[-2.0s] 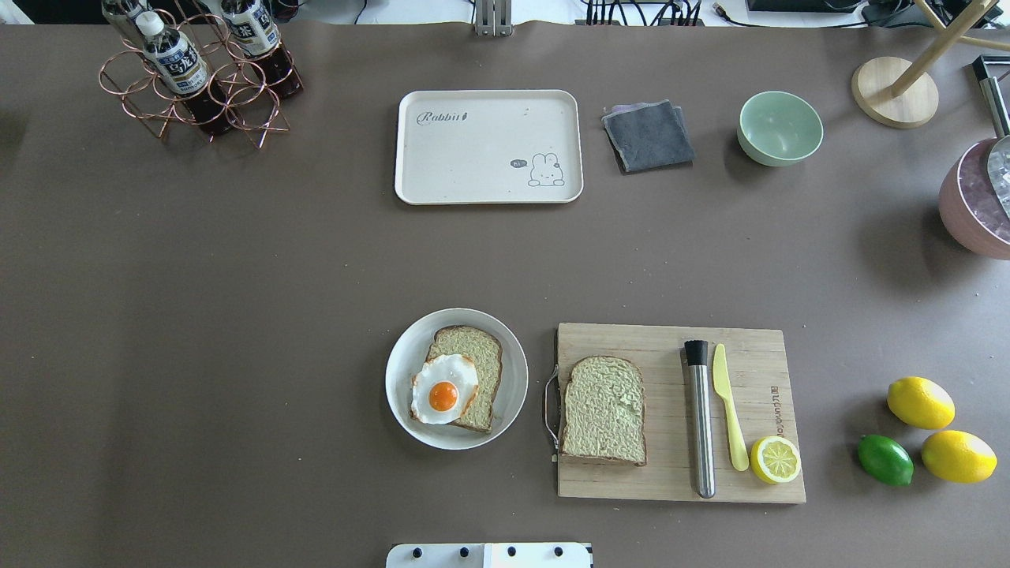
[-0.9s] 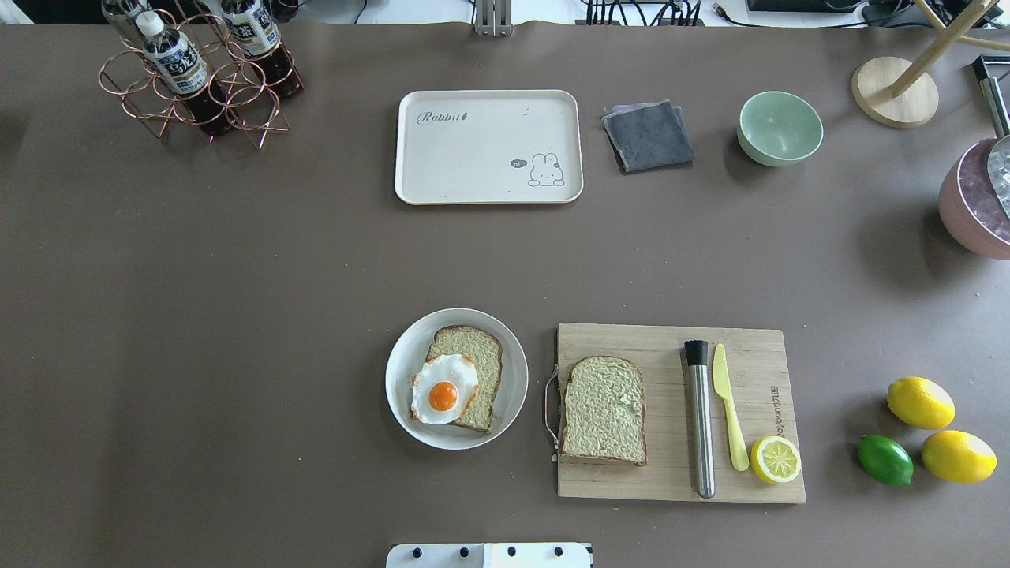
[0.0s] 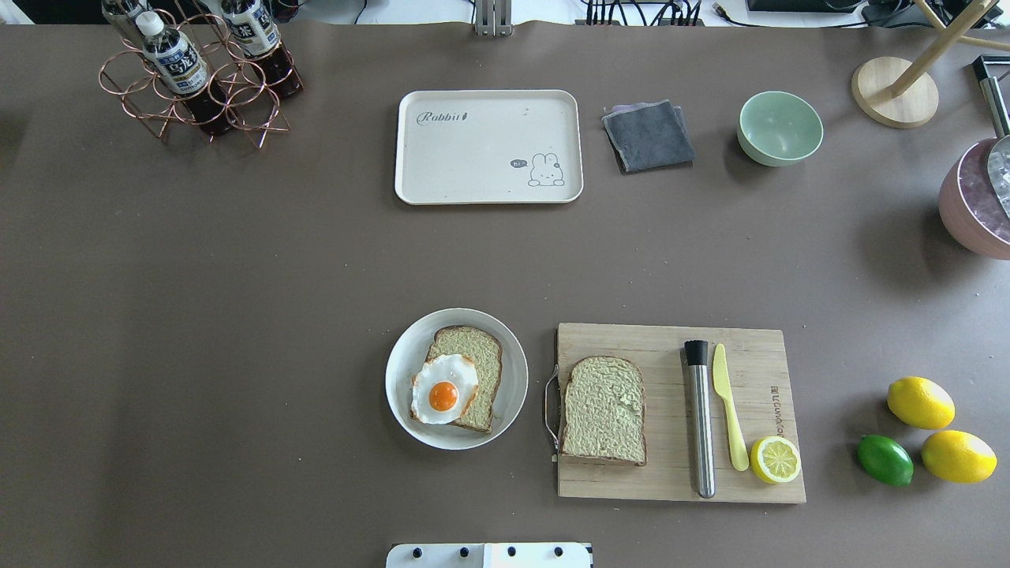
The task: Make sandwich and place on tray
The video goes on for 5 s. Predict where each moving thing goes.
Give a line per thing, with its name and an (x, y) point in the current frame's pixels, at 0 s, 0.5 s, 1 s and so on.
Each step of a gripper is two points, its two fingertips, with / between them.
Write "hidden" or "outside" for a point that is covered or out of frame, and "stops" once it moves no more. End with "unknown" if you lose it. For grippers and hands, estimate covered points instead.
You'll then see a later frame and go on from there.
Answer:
robot's right gripper: outside outside outside (883, 216)/(948, 233) (701, 269)/(767, 286) (613, 349)/(672, 362) (599, 374)/(647, 388) (613, 388)/(657, 400) (617, 399)/(652, 408) (630, 406)/(634, 407) (622, 397)/(624, 398)

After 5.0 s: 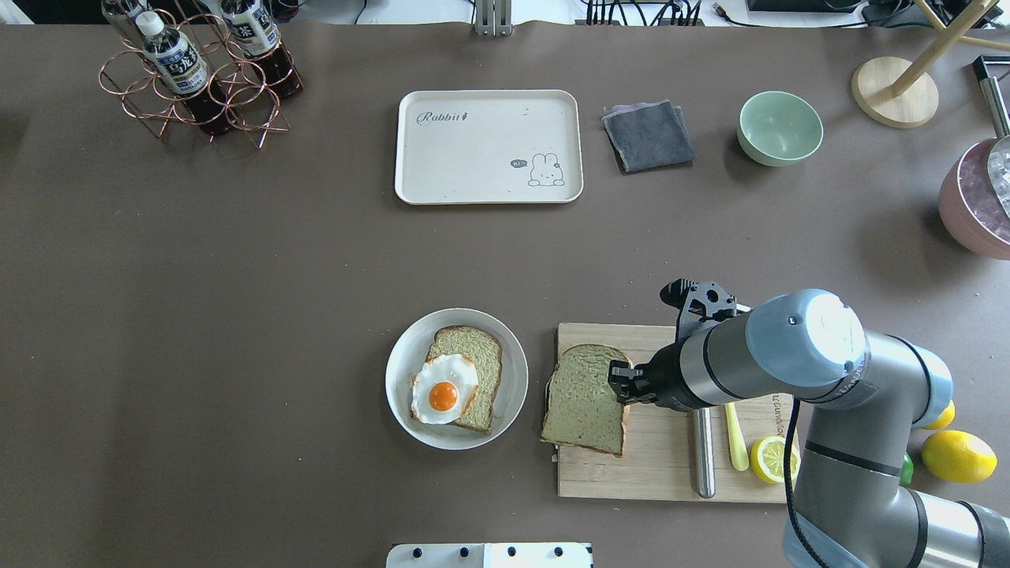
plain bread slice: (585, 399) (567, 357) (510, 344) (464, 357) (454, 364) (450, 372) stops
robot's left gripper: outside outside outside outside outside outside outside outside (51, 219)/(103, 212) (262, 270)/(310, 264) (371, 328)/(412, 328)
robot's right gripper: (621, 395)/(623, 396) (606, 352)/(608, 353) (541, 335)/(543, 336) (496, 351)/(498, 352) (486, 358)/(488, 359) (487, 370)/(489, 370) (483, 372)/(495, 375) (485, 332)/(535, 349) (556, 290)/(616, 305) (660, 263)/(722, 272) (745, 246)/(806, 248)

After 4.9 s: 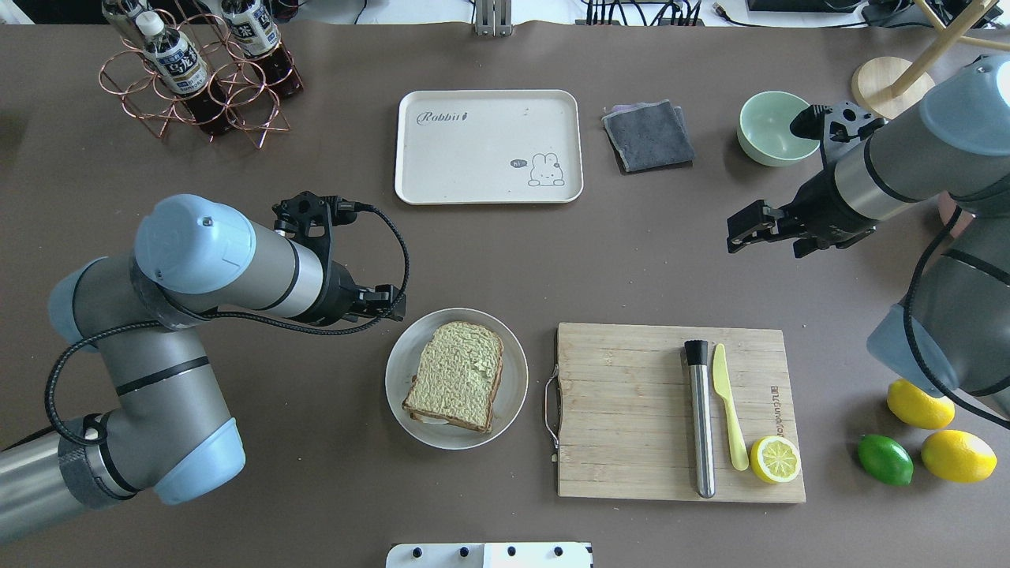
plain bread slice: (454, 376) (454, 376) (454, 376) (456, 376) (457, 377) (459, 378) (459, 326) (458, 261) (458, 199) (465, 165) (472, 131)
round white plate: (456, 379) (456, 379) (456, 379) (457, 380) (458, 381) (459, 382) (459, 330) (458, 268) (458, 207) (464, 172) (470, 137)
plain bread slice: (461, 379) (461, 379) (461, 379) (462, 380) (463, 381) (464, 382) (463, 331) (461, 270) (460, 210) (467, 176) (474, 142)
fried egg: (443, 390) (443, 390) (443, 390) (444, 391) (445, 392) (446, 393) (447, 342) (447, 280) (447, 220) (455, 185) (463, 150)
robot's left gripper: (356, 314)/(401, 312) (384, 350)/(417, 352) (377, 354)/(407, 356) (387, 364)/(412, 366) (386, 368)/(407, 370) (391, 373)/(403, 374) (400, 367)/(401, 367) (397, 317)/(399, 317) (390, 213)/(391, 213) (397, 148)/(398, 148) (409, 134)/(410, 134)
robot's right gripper: (728, 247)/(790, 251) (759, 246)/(820, 247) (759, 246)/(821, 247) (758, 247)/(820, 248) (758, 249)/(819, 250) (759, 251)/(820, 253) (759, 252)/(819, 254) (762, 249)/(823, 252) stops

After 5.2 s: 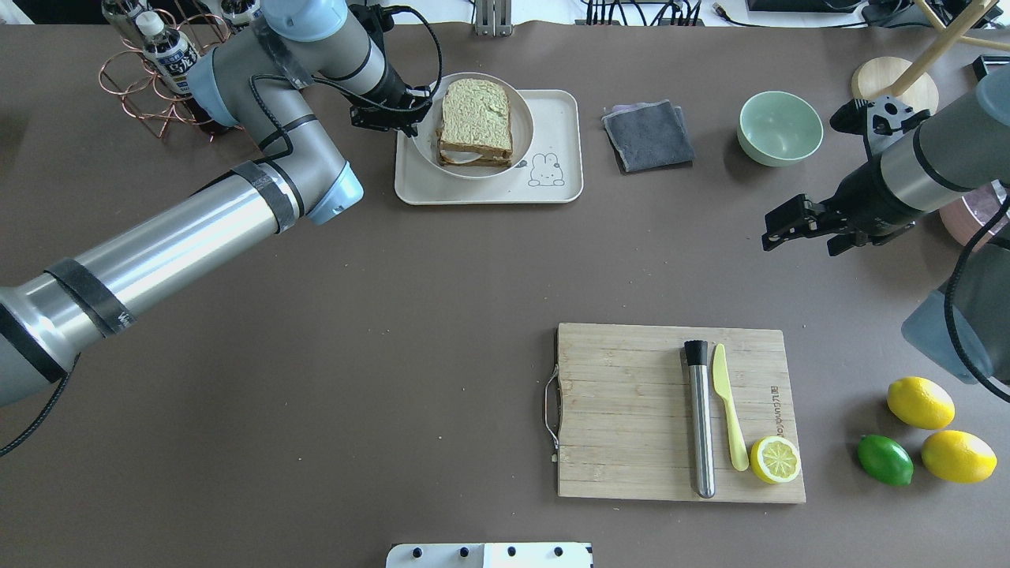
robot's left gripper: (413, 134)/(415, 134) (426, 141)/(427, 141) (424, 149)/(437, 145) (379, 143)/(413, 136) (191, 126)/(232, 133) outside outside outside stops
robot's right gripper: (766, 245)/(827, 248) (766, 245)/(827, 249) (766, 245)/(827, 249) (776, 233)/(837, 237) (859, 194)/(920, 188) (992, 166)/outside outside outside outside stops

